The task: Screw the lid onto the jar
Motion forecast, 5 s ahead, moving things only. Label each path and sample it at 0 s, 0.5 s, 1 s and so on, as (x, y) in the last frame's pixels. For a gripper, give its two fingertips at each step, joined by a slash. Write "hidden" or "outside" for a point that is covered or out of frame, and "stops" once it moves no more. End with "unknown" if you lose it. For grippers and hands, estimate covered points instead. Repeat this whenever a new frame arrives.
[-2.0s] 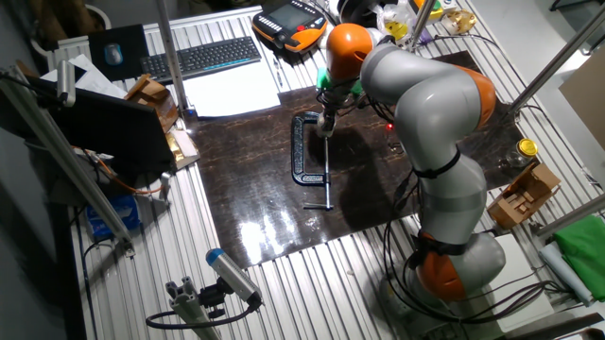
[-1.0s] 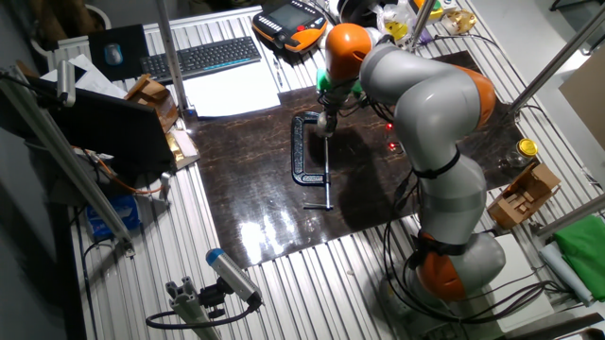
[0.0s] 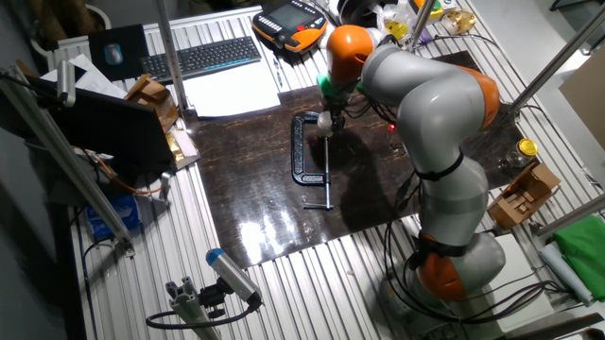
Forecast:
gripper: (325, 110)/(332, 129) (323, 110)/(334, 127) (320, 109)/(335, 126) (318, 111)/(336, 126) (317, 112)/(337, 124) (317, 114)/(337, 122) (316, 116)/(337, 121) (314, 117)/(338, 120) (315, 120)/(338, 119) (315, 122)/(338, 118) (316, 125)/(337, 117)

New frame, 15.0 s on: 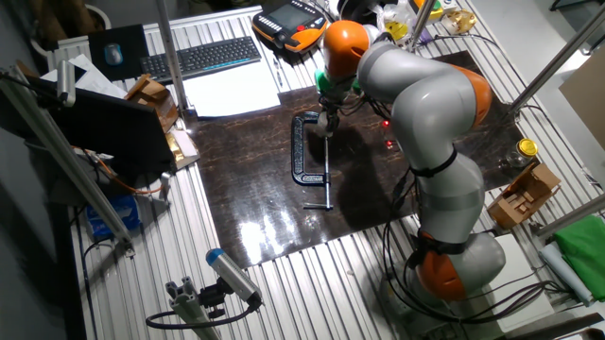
gripper: (325, 111)/(328, 130) (322, 111)/(329, 130) (320, 111)/(331, 129) (319, 111)/(333, 128) (317, 112)/(334, 127) (316, 113)/(335, 125) (315, 115)/(336, 124) (315, 117)/(337, 123) (315, 119)/(337, 122) stops

